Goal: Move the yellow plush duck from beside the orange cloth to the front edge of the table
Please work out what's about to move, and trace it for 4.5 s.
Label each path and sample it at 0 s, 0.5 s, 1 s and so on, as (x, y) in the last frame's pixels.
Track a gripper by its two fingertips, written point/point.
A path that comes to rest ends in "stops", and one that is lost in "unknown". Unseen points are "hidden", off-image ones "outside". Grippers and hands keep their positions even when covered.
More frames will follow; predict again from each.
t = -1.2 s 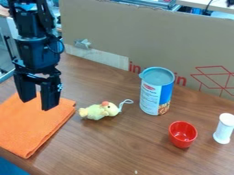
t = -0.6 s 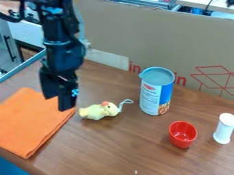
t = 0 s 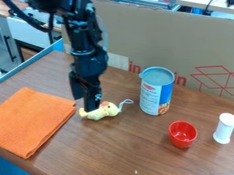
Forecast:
yellow plush duck: (100, 111) (101, 111) (103, 112) (103, 110) (93, 102) (102, 125) hidden hidden hidden (135, 174)
black robot gripper: (79, 98)/(92, 110) (85, 102)/(97, 114) (91, 107)/(102, 118) (94, 109)/(104, 119) (84, 103)/(93, 110) (99, 130)/(108, 138) (112, 151)/(124, 155) (126, 171)/(140, 172) (115, 163)/(134, 174) (100, 137)/(122, 154)

